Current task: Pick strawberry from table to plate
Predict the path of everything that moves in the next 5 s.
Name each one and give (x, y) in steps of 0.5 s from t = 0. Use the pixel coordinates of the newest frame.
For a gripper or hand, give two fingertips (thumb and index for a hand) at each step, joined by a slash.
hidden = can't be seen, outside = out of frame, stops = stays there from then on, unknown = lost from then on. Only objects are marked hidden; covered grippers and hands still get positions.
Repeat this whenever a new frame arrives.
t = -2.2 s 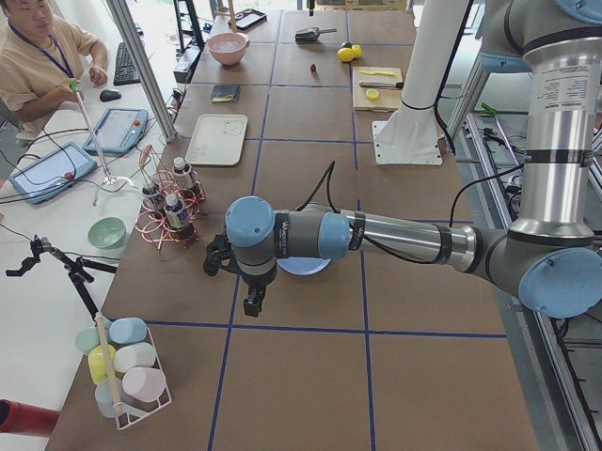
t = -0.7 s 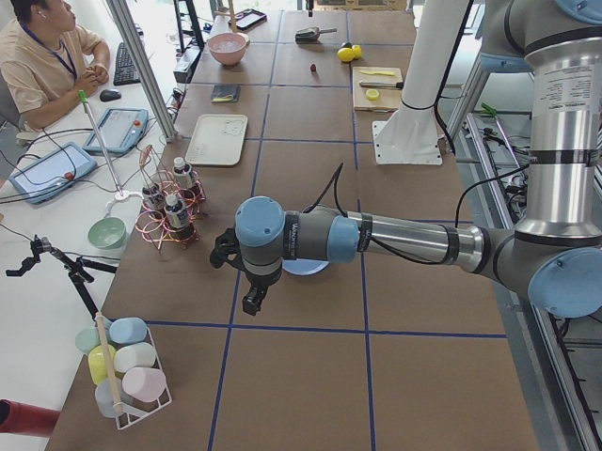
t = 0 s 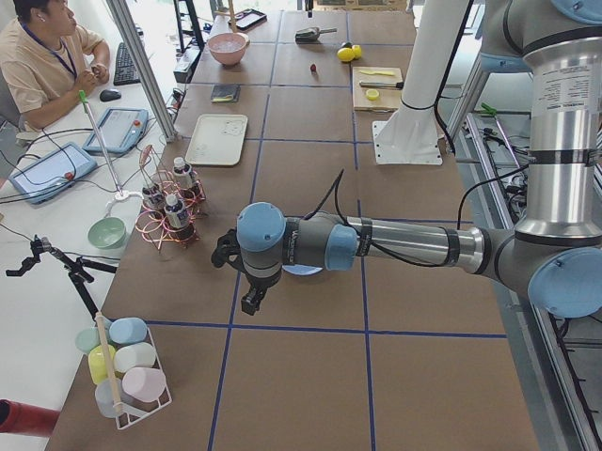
blue plate: (304, 249) (304, 249) (304, 249) (304, 249) (304, 249) (304, 247) (304, 246) (305, 239) (305, 189) (305, 139) (305, 133)
human hand on the left: (91, 73)/(99, 79) (95, 71)/(103, 77) (98, 72)/(107, 78) (104, 79)/(113, 87) (109, 87)/(119, 95) stops
robot's left gripper: (255, 307)/(273, 277) (267, 302)/(282, 272) (276, 301)/(288, 273) (287, 296)/(296, 269) (294, 289)/(303, 264) (296, 286)/(304, 265) (296, 280)/(301, 267) (296, 263)/(296, 262) (285, 200)/(285, 199) (305, 152)/(305, 151) (308, 151)/(308, 150)

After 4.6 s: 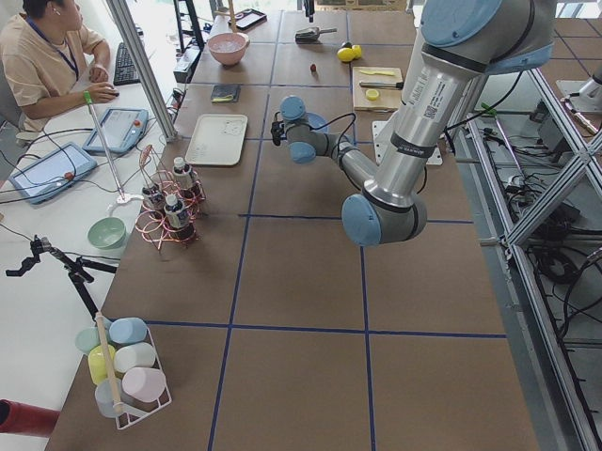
robot's left gripper: (307, 150)/(307, 149) (308, 152)/(308, 151) (308, 155)/(308, 154) (304, 159)/(304, 147) (302, 157)/(301, 138) (301, 158)/(301, 139) (301, 159)/(300, 140) (301, 159)/(300, 140) (301, 159)/(300, 139) (301, 160)/(300, 140) (296, 158)/(295, 138)
robot's right gripper: (312, 25)/(308, 20) (310, 25)/(306, 20) (310, 25)/(306, 20) (309, 29)/(305, 24) (306, 49)/(305, 43) (310, 63)/(310, 56) (313, 70)/(313, 62) (314, 74)/(313, 66) (313, 75)/(313, 69) (311, 73)/(311, 70) (310, 71)/(310, 68)

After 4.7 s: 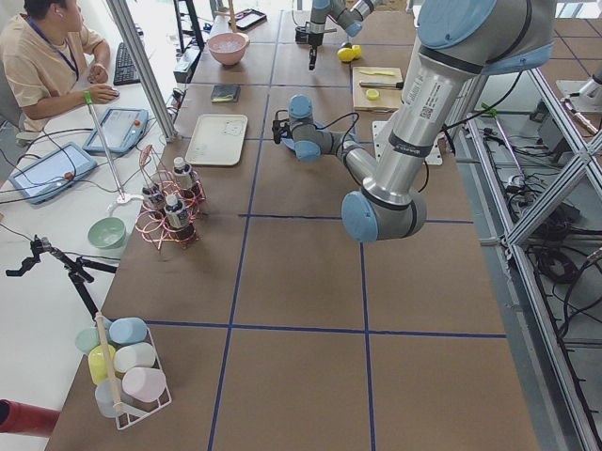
red strawberry: (311, 67) (308, 80) (305, 94) (303, 108) (304, 120) (305, 132) stops
human hand on the left: (109, 88)/(119, 94) (109, 88)/(119, 94) (109, 88)/(119, 94) (109, 88)/(119, 94) (109, 88)/(119, 94) (109, 88)/(119, 94) (109, 88)/(119, 94) (109, 88)/(119, 94) (109, 88)/(119, 94) (108, 88)/(119, 94) (84, 47)/(84, 48)
robot's left gripper: (301, 158)/(300, 139) (285, 162)/(285, 141) (268, 182)/(272, 160) (252, 204)/(260, 183) (242, 212)/(251, 189) (245, 218)/(254, 195) stops
robot's right gripper: (311, 71)/(311, 69) (308, 75)/(308, 73) (303, 98)/(304, 96) (304, 127)/(306, 124) (309, 137)/(311, 134) (304, 139)/(306, 135) (302, 140)/(304, 136) (302, 141)/(304, 137) (302, 142)/(304, 137) (302, 143)/(305, 135) (297, 137)/(303, 126)

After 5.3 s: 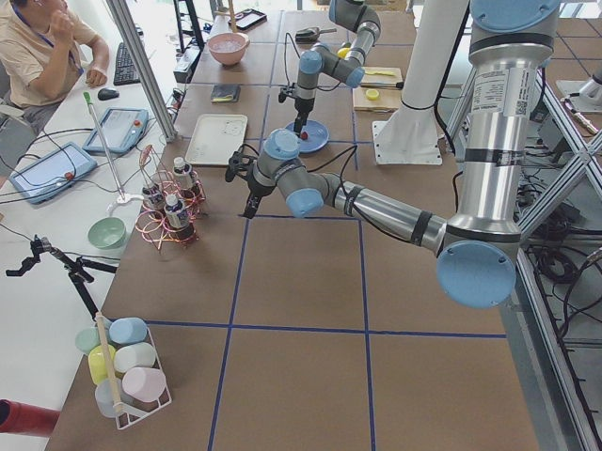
human hand on the left: (64, 15)/(56, 11) (59, 14)/(51, 9) (62, 23)/(57, 19) (88, 59)/(92, 61) (107, 86)/(118, 92) stops
robot's left gripper: (248, 217)/(259, 193) (241, 238)/(257, 215) (226, 261)/(245, 236) (240, 282)/(257, 252) (252, 310)/(268, 278) (256, 313)/(267, 278) (263, 321)/(272, 287) (277, 330)/(284, 295) (269, 325)/(276, 290) (264, 326)/(271, 290) (264, 327)/(271, 291)
robot's right gripper: (296, 112)/(301, 102) (299, 70)/(300, 61) (299, 38)/(298, 30) (305, 13)/(305, 6) (309, 7)/(309, 1) (309, 8)/(309, 2) (307, 10)/(307, 4) (306, 11)/(305, 5) (306, 12)/(306, 7) (307, 16)/(306, 9) (311, 18)/(308, 11)

